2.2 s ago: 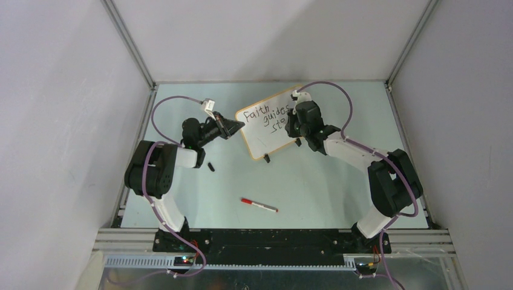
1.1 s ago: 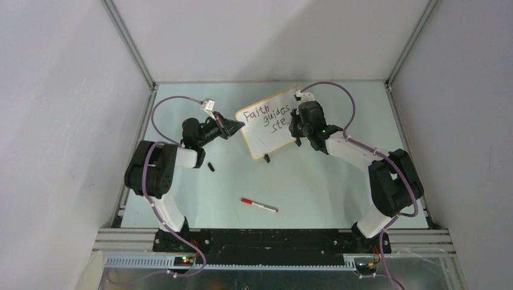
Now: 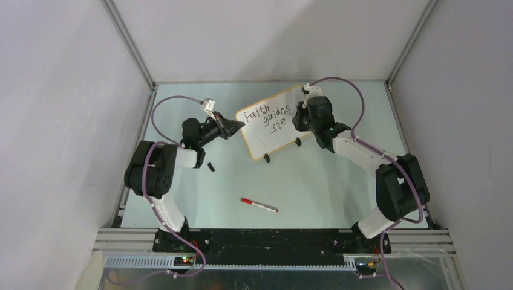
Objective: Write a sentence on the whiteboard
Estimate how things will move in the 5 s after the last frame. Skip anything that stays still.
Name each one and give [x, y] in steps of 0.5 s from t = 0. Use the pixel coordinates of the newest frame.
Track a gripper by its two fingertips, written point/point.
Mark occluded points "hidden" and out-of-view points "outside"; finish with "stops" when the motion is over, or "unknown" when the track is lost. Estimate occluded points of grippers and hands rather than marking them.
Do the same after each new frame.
robot's right gripper: [294, 120]/[295, 120] [293, 122]/[295, 121] [293, 121]/[294, 121] [293, 121]/[294, 121] [294, 125]/[295, 124] [295, 127]/[296, 127] [296, 130]/[298, 130] [296, 124]/[297, 124] [294, 123]/[296, 123] stops

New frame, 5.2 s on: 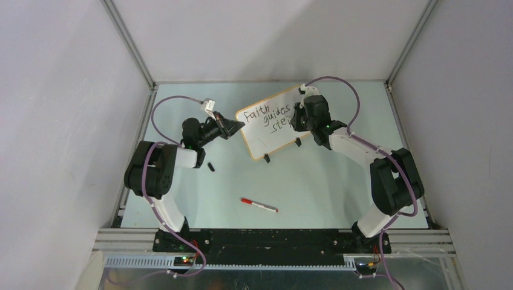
black whiteboard marker: [297, 119] [298, 118] [301, 118] [300, 119] [300, 119] [299, 120] [302, 116] [306, 111] [305, 120] stops
robot's right gripper: [293, 121]/[294, 121] [294, 120]/[295, 120] [296, 121]/[297, 120] [295, 123]/[296, 123] [294, 123]/[295, 123] [293, 123]/[294, 123] [297, 113]/[298, 113] [302, 111]/[304, 111] [300, 118]/[301, 118] stops

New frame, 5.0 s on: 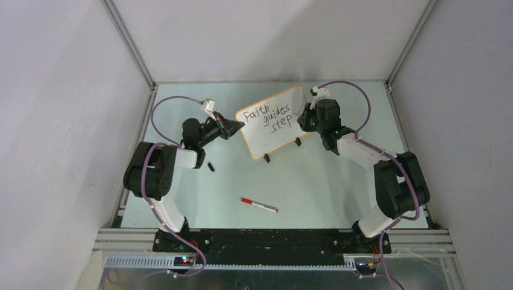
robot's left gripper: [243, 123]/[243, 123] [243, 123]/[243, 123] [243, 123]/[243, 123] [243, 123]/[243, 123] [243, 123]/[243, 123] [243, 123]/[243, 123] [243, 123]/[243, 123] [243, 123]/[243, 123] [243, 123]/[243, 123] [240, 123]/[242, 124] [223, 126]/[234, 126]

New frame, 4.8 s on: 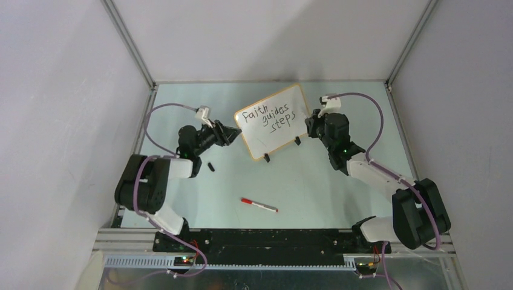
black whiteboard marker: [312, 123] [315, 124] [317, 125] [318, 125] [318, 125] [318, 125] [318, 125] [289, 134] [268, 150] [253, 151] [249, 150]
black marker cap: [211, 167] [211, 167] [211, 167] [211, 167] [211, 167] [211, 167] [211, 168] [221, 155] [222, 136] stops
robot's left gripper: [234, 128]/[240, 129] [200, 142]/[219, 133] [184, 165]/[200, 155] [196, 164]/[209, 155] [203, 164]/[211, 158] [205, 167]/[210, 163] [208, 166]/[209, 165] [219, 152]/[220, 151] [218, 134]/[218, 132] stops
robot's right gripper: [307, 119]/[309, 119] [310, 118]/[312, 118] [315, 118]/[316, 118] [316, 118]/[317, 118] [315, 119]/[316, 119] [315, 119]/[316, 119] [314, 119]/[315, 119] [286, 132]/[287, 131] [264, 150]/[265, 148] [251, 151]/[252, 149] [246, 149]/[247, 148]

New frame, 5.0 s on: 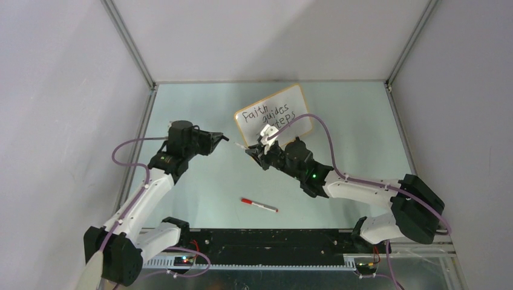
black whiteboard marker: [249, 150] [246, 149] [246, 149] [246, 149] [247, 148] [247, 147] [250, 146] [258, 144] [266, 171] [271, 186] [271, 187]
black marker cap: [224, 138] [227, 139] [229, 139] [230, 140] [233, 140] [235, 140] [240, 140] [246, 139] [253, 169] [257, 179] [257, 180]
robot's left gripper: [221, 136]/[221, 135] [224, 137]/[224, 135] [225, 137]/[226, 136] [227, 138]/[227, 137] [228, 139]/[229, 138] [233, 139]/[233, 137] [241, 142]/[241, 141] [212, 146]/[216, 130] [197, 156]/[215, 145] [206, 167]/[223, 160] [194, 160]/[212, 155]
robot's right gripper: [246, 149]/[248, 148] [245, 149]/[246, 148] [246, 149]/[246, 148] [245, 149]/[246, 148] [245, 148]/[246, 147] [244, 146]/[245, 145] [247, 146]/[248, 144] [253, 143]/[254, 143] [262, 170]/[263, 170] [258, 177]/[273, 175] [297, 147]/[317, 149]

